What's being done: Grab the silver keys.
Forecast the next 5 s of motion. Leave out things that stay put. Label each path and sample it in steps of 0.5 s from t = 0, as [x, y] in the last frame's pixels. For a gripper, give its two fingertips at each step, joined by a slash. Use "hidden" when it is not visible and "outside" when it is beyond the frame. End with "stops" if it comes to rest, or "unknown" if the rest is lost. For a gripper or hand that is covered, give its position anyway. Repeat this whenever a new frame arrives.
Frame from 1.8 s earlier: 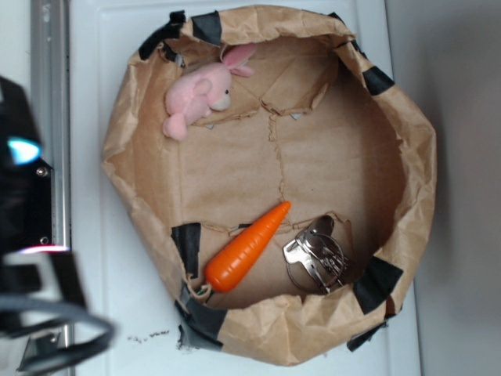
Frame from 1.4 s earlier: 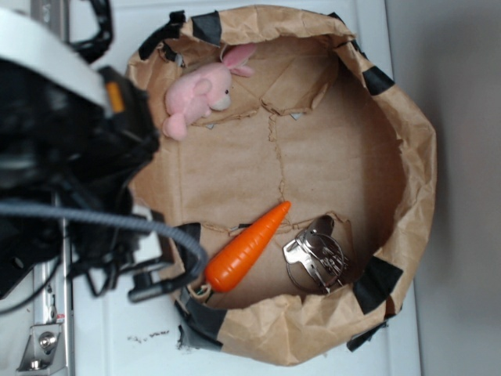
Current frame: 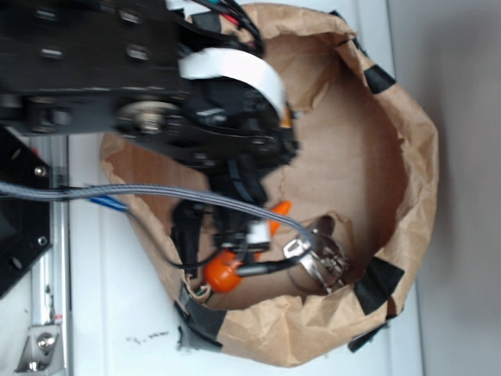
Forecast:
silver keys: [317, 255] [317, 255] [317, 255] hidden hidden [309, 255] [313, 239] [307, 224] [300, 218] stops
orange toy carrot: [243, 251] [243, 251] [243, 252] [245, 253] [247, 251] [245, 253] [240, 251] [241, 251] [248, 252] [257, 255] [257, 255]
robot's right gripper: [246, 163]/[251, 246] [299, 188]/[293, 261] [322, 233]/[304, 299] [324, 269]/[303, 337] [338, 276]/[319, 333] [328, 275]/[318, 313] [317, 247]/[315, 268] [297, 214]/[297, 234] [281, 214]/[280, 237] [290, 213]/[288, 236] [297, 188]/[291, 241]

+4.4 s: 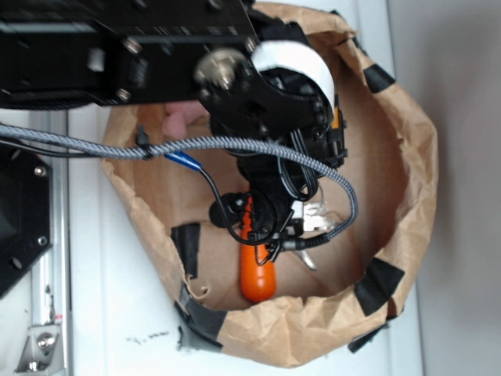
orange toy carrot: [257, 255] [257, 255] [258, 255] [255, 254] [247, 252] [230, 250] [216, 250] [219, 249] [222, 249] [226, 247] [226, 246]
robot's right gripper: [288, 216]/[286, 239] [297, 189]/[292, 235] [310, 192]/[294, 257] [320, 202]/[303, 267] [315, 206]/[296, 269] [297, 203]/[274, 263] [283, 212]/[262, 264] [279, 224]/[267, 256] [288, 225]/[277, 256] [296, 230]/[290, 252] [320, 223]/[318, 246]

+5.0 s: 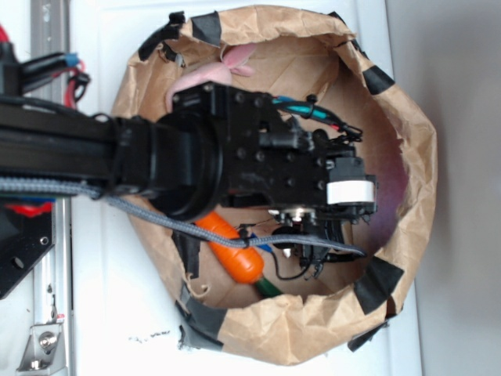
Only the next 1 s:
silver keys: [301, 218] [293, 220] [303, 176]
orange toy carrot: [226, 246] [215, 252] [214, 253]
robot's right gripper: [320, 223]/[318, 246] [314, 231]/[313, 258] [318, 202]/[321, 233]

